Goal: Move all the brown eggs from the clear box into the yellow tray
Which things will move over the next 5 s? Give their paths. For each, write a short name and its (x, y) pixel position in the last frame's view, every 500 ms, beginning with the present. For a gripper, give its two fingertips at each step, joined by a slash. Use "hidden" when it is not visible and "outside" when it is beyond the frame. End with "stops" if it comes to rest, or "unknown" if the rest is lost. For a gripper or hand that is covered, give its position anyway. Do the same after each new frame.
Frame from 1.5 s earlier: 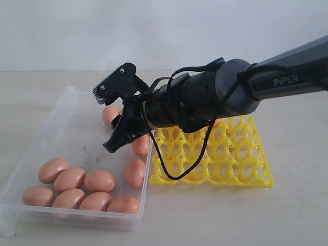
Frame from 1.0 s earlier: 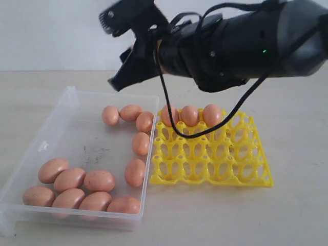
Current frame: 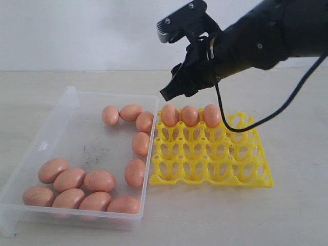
brown egg: hidden hidden hidden (233, 101) (233, 106) (232, 112) (233, 114) stops
robot's right gripper: (175, 85)/(192, 73) (232, 73)/(251, 69) (240, 88)/(254, 86) (227, 98)/(239, 94) (225, 109)/(237, 106) (226, 113)/(238, 109) (224, 114)/(239, 109) (224, 111)/(240, 106) (231, 100)/(249, 97) (243, 110)/(243, 110) (236, 123)/(236, 123)

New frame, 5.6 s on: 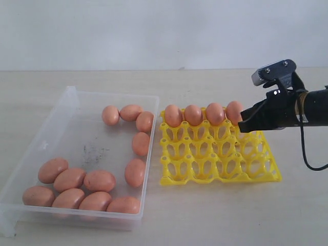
brown egg: (99, 181) (99, 181) (99, 181) (99, 181) (99, 181) (99, 181) (99, 181) (99, 181) (99, 181) (101, 177) (105, 167)
robot's right gripper: (243, 116)/(243, 116) (244, 115)/(244, 115) (242, 114)/(242, 114) (227, 100)/(227, 100) (216, 119)/(216, 119) (217, 100)/(217, 100) (161, 96)/(161, 96) (168, 56)/(168, 56) (125, 115)/(125, 115) (92, 182)/(103, 157) (97, 183)/(107, 155)

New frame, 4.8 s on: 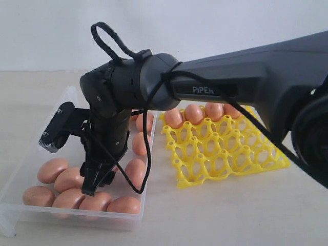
brown egg: (105, 170) (107, 163) (116, 160) (128, 157) (129, 156) (129, 156) (127, 156) hidden hidden hidden hidden
brown egg: (135, 172) (135, 172) (135, 172) (134, 174) (134, 175) (134, 175) (133, 174) (132, 176) (130, 179) stops
brown egg: (141, 143) (141, 143) (141, 143) (141, 141) (139, 141) (140, 142) (139, 143) (139, 140) (139, 136) stops
robot's right gripper: (98, 184)/(109, 155) (94, 181)/(103, 153) (93, 162)/(100, 145) (114, 165)/(120, 148) (112, 143)/(116, 125) (120, 159)/(124, 142) (121, 166)/(123, 150) (125, 164)/(127, 147) (129, 173)/(132, 145) (127, 169)/(129, 149) (110, 166)/(118, 147)

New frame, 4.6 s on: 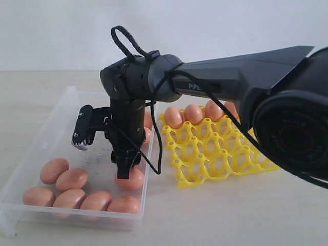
brown egg: hidden hidden hidden hidden hidden (209, 89) (210, 112) (207, 123) (199, 117) (186, 109) (180, 122)
robot's right gripper: (126, 169)/(129, 149) (101, 165)/(111, 146) (61, 139)/(78, 124) (50, 109)/(71, 99) (149, 92)/(171, 79) (203, 85)/(226, 76) (207, 101)/(226, 91) (193, 125)/(208, 115) (189, 125)/(204, 114) (173, 116)/(184, 104) (167, 130)/(177, 121)

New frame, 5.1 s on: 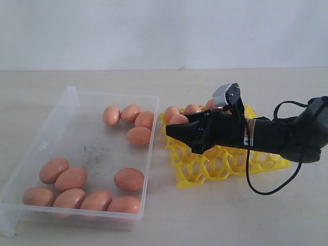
brown egg: hidden hidden (232, 108) (233, 109) (234, 109) (236, 110) (236, 110) (240, 110) hidden hidden hidden
brown egg: (179, 125) (179, 124) (178, 123) (178, 124) (178, 126) (177, 128) (177, 128) (180, 132) (183, 131) (187, 130) (188, 131)
yellow egg tray: (221, 145) (221, 145) (221, 145) (221, 145) (222, 146) (222, 147) (222, 147) (224, 147) (227, 146) (229, 145) (230, 145)
robot's right gripper: (167, 129)/(177, 120) (167, 128)/(177, 121) (167, 126)/(177, 122) (166, 127)/(177, 124) (166, 130)/(177, 128) (166, 131)/(177, 128) (166, 130)/(177, 128) (165, 131)/(179, 127) (171, 115)/(187, 111) (168, 107)/(177, 102) (185, 135)/(185, 135)

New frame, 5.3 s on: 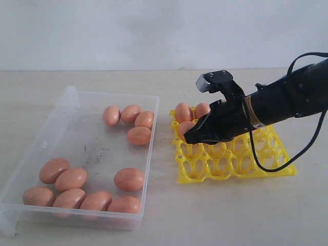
robot's right gripper: (186, 137)/(186, 137) (195, 145)/(195, 145) (190, 135)/(190, 135) (139, 113)/(139, 113) (148, 54)/(148, 54) (203, 52)/(203, 52) (167, 101)/(167, 101) (154, 126)/(154, 126) (137, 130)/(137, 130) (123, 122)/(123, 122) (129, 123)/(129, 123)

